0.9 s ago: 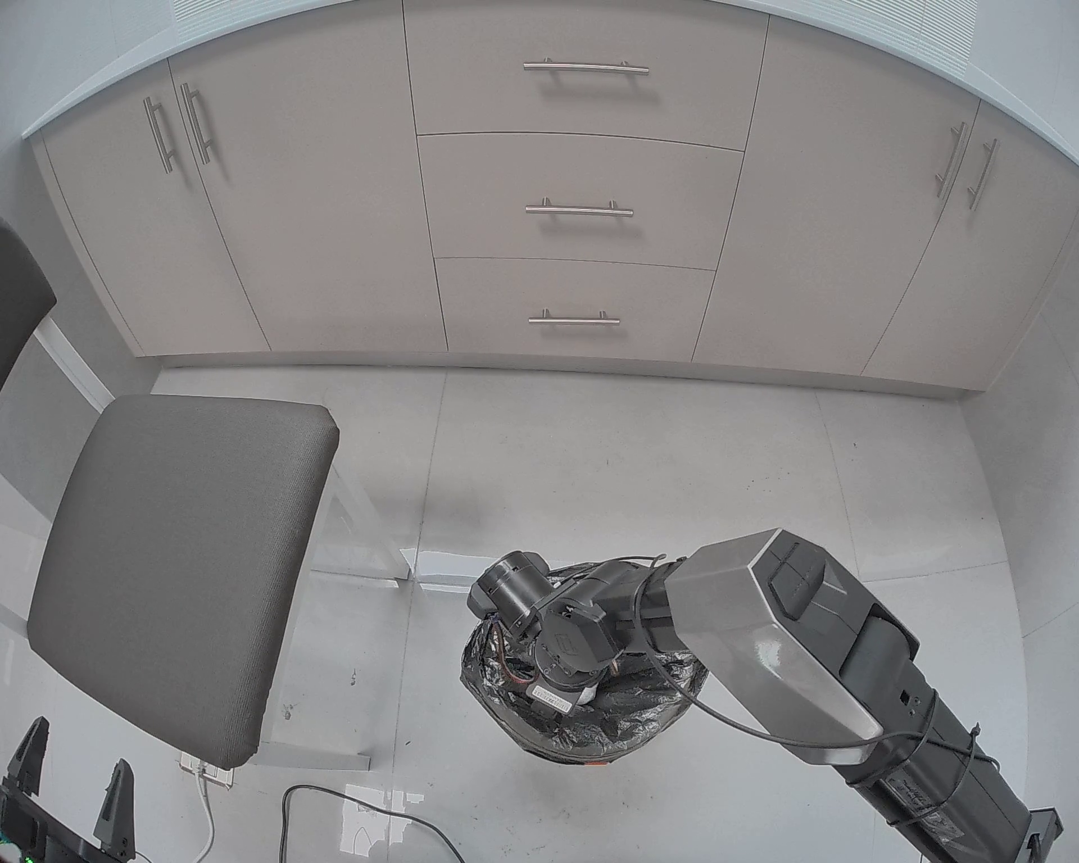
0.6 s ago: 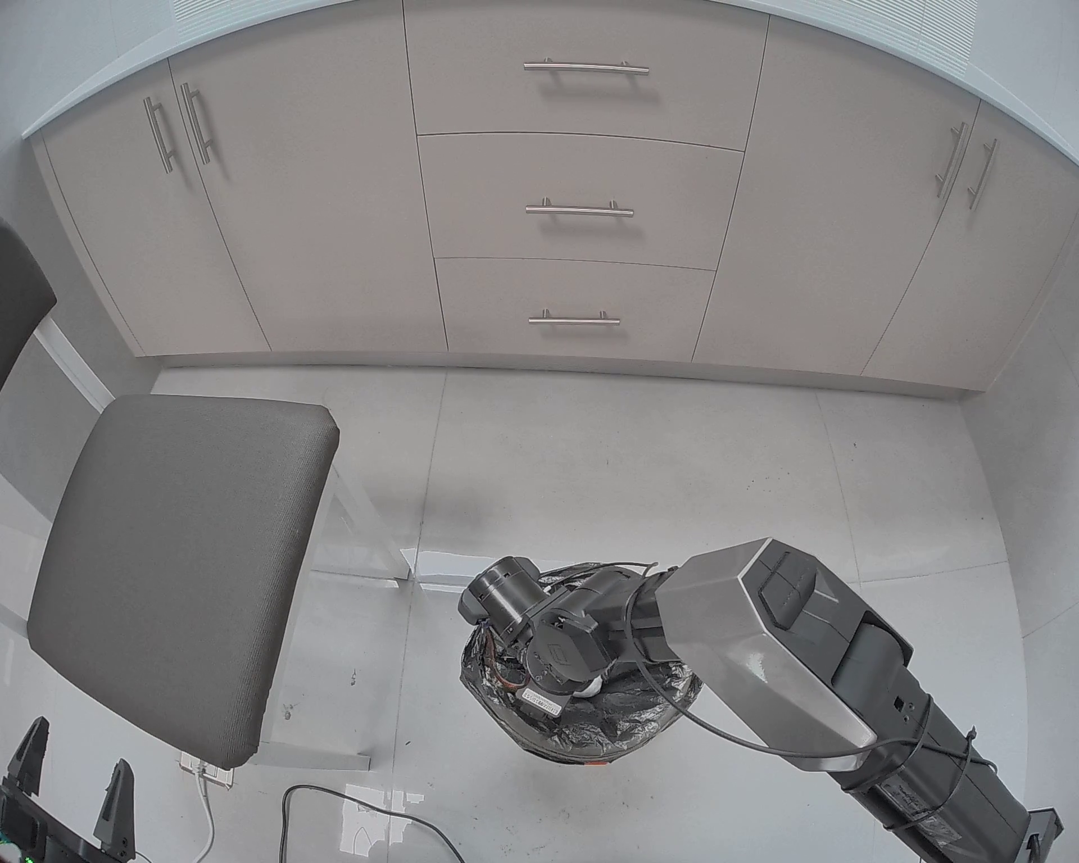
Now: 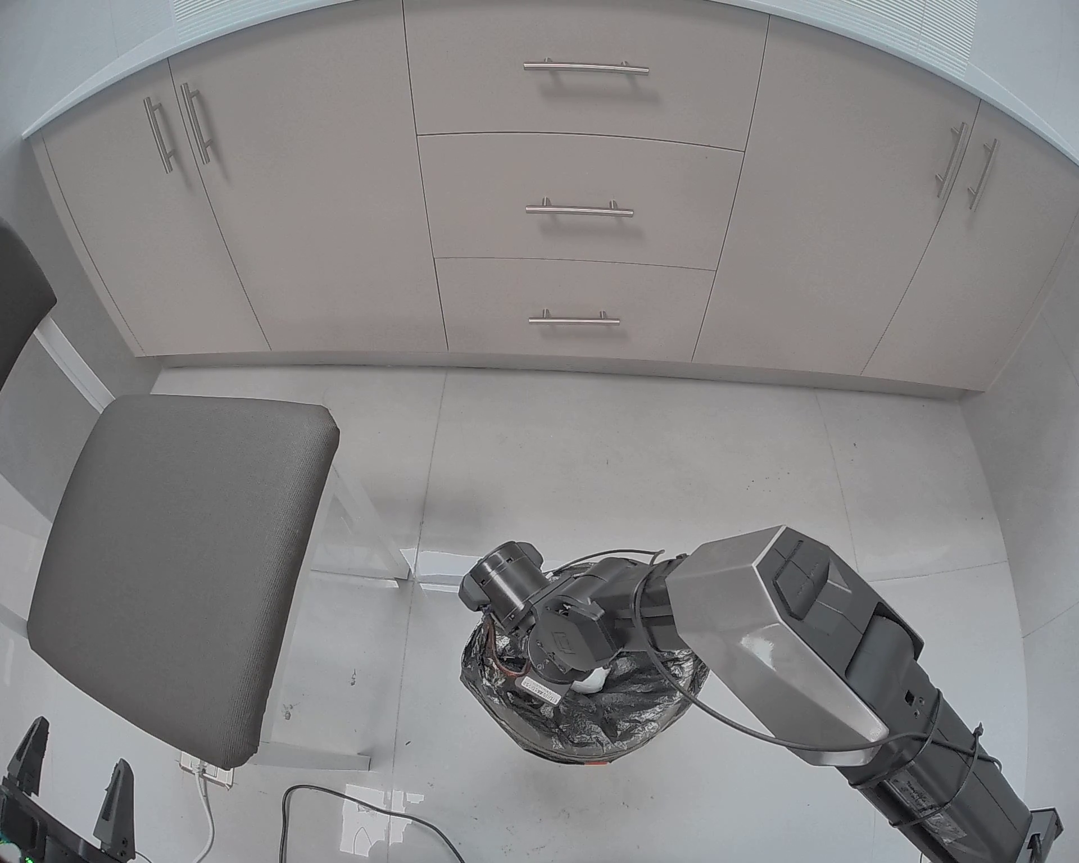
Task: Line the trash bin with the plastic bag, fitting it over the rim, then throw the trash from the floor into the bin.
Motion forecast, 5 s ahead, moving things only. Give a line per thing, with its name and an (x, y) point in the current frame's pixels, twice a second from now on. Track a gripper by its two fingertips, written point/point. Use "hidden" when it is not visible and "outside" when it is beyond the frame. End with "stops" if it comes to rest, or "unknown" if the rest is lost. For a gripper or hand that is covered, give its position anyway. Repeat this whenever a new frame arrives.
robot's right gripper: (562, 652)/(564, 649) (569, 654)/(571, 651) (574, 663)/(576, 660) (587, 653)/(589, 651) (591, 642)/(594, 639) (595, 622)/(597, 619) (580, 550)/(582, 547) (744, 331)/(748, 326) outside outside outside

